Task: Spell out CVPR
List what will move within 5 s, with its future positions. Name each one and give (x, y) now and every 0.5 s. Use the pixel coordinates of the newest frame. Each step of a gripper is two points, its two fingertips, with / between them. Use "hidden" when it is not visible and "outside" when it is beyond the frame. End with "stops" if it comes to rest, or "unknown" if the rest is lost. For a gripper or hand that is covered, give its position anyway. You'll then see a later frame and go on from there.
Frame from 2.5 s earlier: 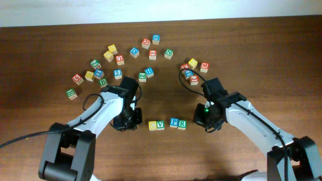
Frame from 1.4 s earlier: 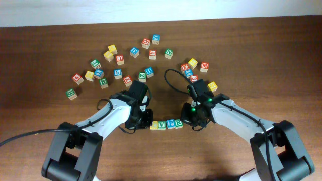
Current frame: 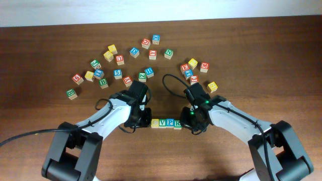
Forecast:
robot's left gripper: (143, 125)/(148, 124) (142, 126)/(148, 125) (115, 105)/(124, 104) (100, 109)/(128, 104) (100, 109)/(127, 104) (100, 109)/(127, 104) (100, 109)/(127, 104) (100, 111)/(127, 106) (94, 108)/(120, 111) (88, 113)/(115, 116) (79, 115)/(106, 114)
robot's right gripper: (183, 125)/(185, 126) (183, 123)/(188, 125) (224, 124)/(234, 126) (236, 148)/(262, 149) (232, 117)/(261, 114) (226, 108)/(252, 105) (224, 110)/(249, 107) stops

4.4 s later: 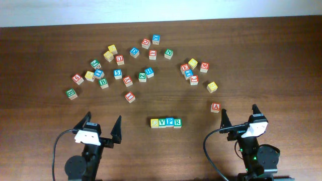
robot's left gripper: (90, 113)/(117, 116) (78, 116)/(106, 114) stops

